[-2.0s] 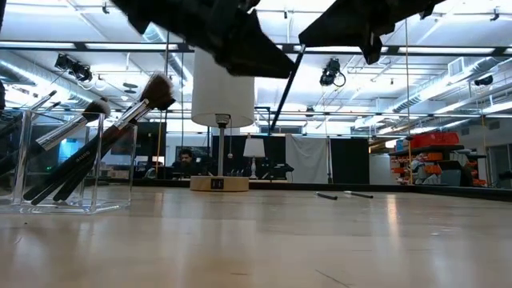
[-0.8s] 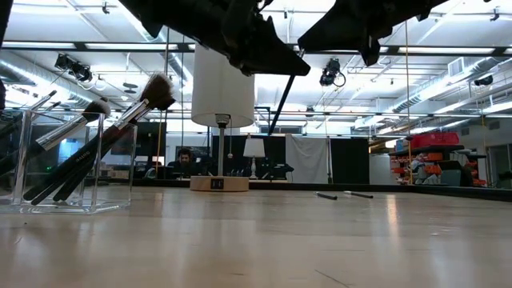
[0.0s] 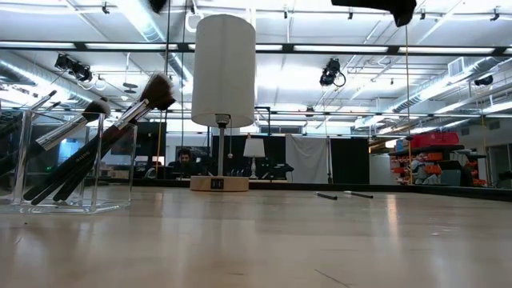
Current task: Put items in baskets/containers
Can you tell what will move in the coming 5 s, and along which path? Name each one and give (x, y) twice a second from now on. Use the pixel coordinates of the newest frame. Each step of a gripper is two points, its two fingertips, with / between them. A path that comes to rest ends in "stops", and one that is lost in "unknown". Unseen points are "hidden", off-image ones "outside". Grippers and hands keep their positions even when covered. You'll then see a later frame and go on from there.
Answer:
thin black makeup brush: hidden (28, 10) (14, 67) (8, 102) (6, 130) stops
robot's left gripper: outside outside (58, 58)/(57, 55) (39, 102)/(38, 99) (28, 114)/(25, 110) (23, 95)/(12, 82) (115, 21)/(111, 6) (214, 54)/(216, 45) (236, 75)/(241, 68) (235, 70)/(239, 62) (236, 69)/(239, 61)
robot's right gripper: outside/(333, 1) (339, 10)/(341, 25) (339, 10)/(341, 24) (339, 8)/(341, 23) (339, 8)/(341, 22) (339, 8)/(341, 22) (341, 43)/(343, 52) (340, 134)/(353, 137) (339, 185)/(356, 182) (355, 205)/(361, 205) (359, 205)/(359, 205)

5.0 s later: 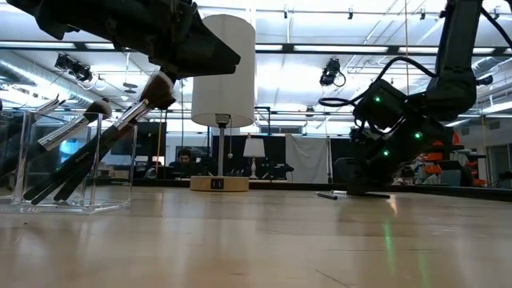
round-tipped black makeup brush: (360, 194) (374, 193) (378, 156) hidden hidden hidden hidden hidden (102, 2) (85, 40) (58, 103)
robot's left gripper: (236, 69)/(239, 61) (236, 69)/(239, 61) (236, 70)/(240, 62) (271, 18)/outside outside outside outside outside outside (84, 22)/(82, 20) (87, 77)/(86, 76)
robot's right gripper: (359, 205)/(359, 205) (362, 192)/(362, 192) (345, 155)/(345, 155) outside outside outside outside outside outside outside outside

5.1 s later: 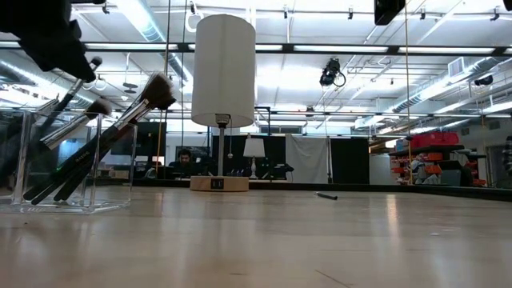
round-tipped black makeup brush: (53, 116) (63, 134) stops
long slim black makeup brush: (327, 196) (327, 196) (327, 196) (327, 196) (327, 196) (336, 196) (326, 196) (317, 196) (331, 196) (346, 195) (366, 188)
small black makeup brush: (326, 195) (326, 195) (326, 195) (326, 195) (326, 195) (333, 195) (318, 195) (301, 195) (299, 195) (297, 195) (294, 195)
robot's left gripper: (92, 80)/(92, 78) (102, 86)/(98, 77) (133, 27)/(126, 10) (201, 47)/(204, 38) (241, 78)/(248, 71) (243, 76)/(250, 68) stops
robot's right gripper: outside outside outside/(319, 3) (327, 137)/(338, 142) (316, 180)/(328, 181) (319, 195)/(331, 195) (322, 183)/(333, 184) (300, 178)/(315, 181) (312, 204)/(319, 203) (322, 208)/(322, 207) (337, 188)/(337, 188)

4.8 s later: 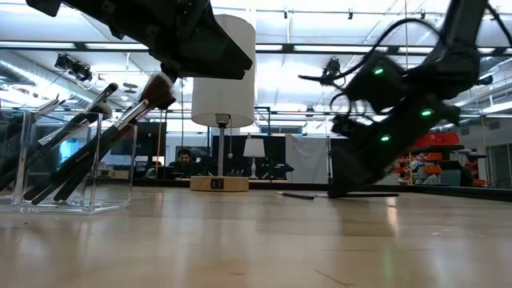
long slim black makeup brush: (354, 195) (355, 142) hidden hidden hidden hidden hidden hidden (63, 28) (77, 65) (95, 107)
robot's left gripper: (244, 75)/(251, 67) (247, 74)/(251, 66) (267, 32)/(268, 20) outside outside outside outside outside outside outside (138, 62)/(137, 59)
robot's right gripper: (333, 199)/(333, 199) (331, 157)/(331, 157) (326, 12)/(325, 13) outside outside outside outside outside outside stops

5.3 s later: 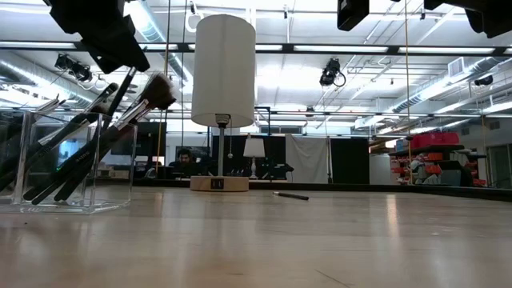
long slim black makeup brush: (105, 125) (102, 126) (99, 131) (99, 138) (98, 145) stops
small black makeup brush: (290, 195) (290, 195) (290, 195) (290, 195) (290, 195) (290, 195) (288, 195) (290, 195) (289, 195) (292, 196) (313, 182)
robot's left gripper: (146, 68)/(145, 65) (146, 72)/(145, 69) (144, 82)/(143, 79) (156, 86)/(152, 75) (193, 31)/(194, 23) (209, 78)/(214, 77) (215, 84)/(219, 82) (214, 85)/(218, 82) (211, 110)/(216, 107) (213, 81)/(218, 75) (199, 91)/(201, 86)
robot's right gripper: outside outside outside outside (291, 78)/(297, 91) (285, 165)/(297, 168) (268, 206)/(278, 204) (265, 168)/(277, 169) (281, 204)/(295, 202) (289, 211)/(290, 211) (307, 195)/(307, 195)

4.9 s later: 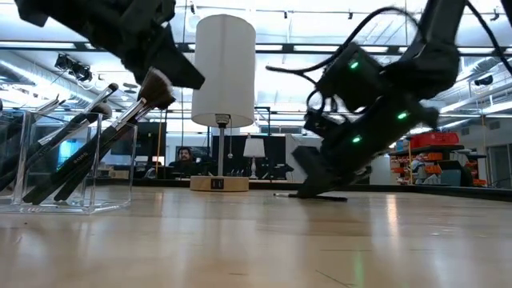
small black makeup brush: (310, 197) (324, 125) hidden hidden hidden hidden (280, 1) (83, 1) (34, 65) (32, 116) (43, 125)
robot's left gripper: (202, 85)/(204, 80) (212, 71)/(211, 64) (233, 9)/outside outside outside outside outside outside (78, 45)/(77, 44) (86, 94)/(83, 92) (95, 94)/(90, 90)
robot's right gripper: (305, 202)/(306, 202) (303, 123)/(303, 123) outside outside outside outside outside outside outside stops

